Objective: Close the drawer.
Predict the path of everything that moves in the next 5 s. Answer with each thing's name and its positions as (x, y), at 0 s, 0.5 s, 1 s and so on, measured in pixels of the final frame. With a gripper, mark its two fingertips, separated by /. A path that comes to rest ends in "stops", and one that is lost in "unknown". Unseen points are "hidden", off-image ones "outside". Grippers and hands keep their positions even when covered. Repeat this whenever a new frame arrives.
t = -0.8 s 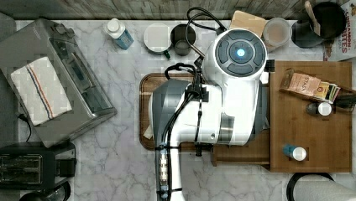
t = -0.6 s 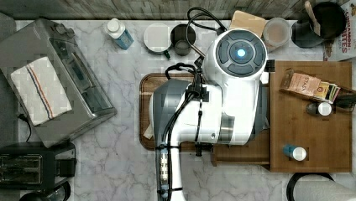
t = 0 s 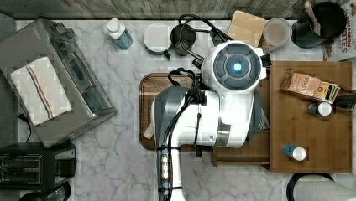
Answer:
wooden drawer with black handle: (239, 116) (239, 116) (239, 116) (239, 116) (239, 116) (239, 116) (247, 116) (271, 116) (294, 117) stops
gray bag of chips: (243, 122) (243, 122) (243, 122) (243, 122) (243, 122) (243, 122) (251, 122) (267, 122) hidden hidden hidden
gripper: (215, 76)/(210, 73) (199, 84)/(195, 81) (176, 93)/(171, 92) (172, 104)/(168, 104) (176, 102)/(171, 102) (186, 105)/(182, 106) (201, 104)/(197, 104) (227, 105)/(223, 105) (254, 105)/(250, 106) stops

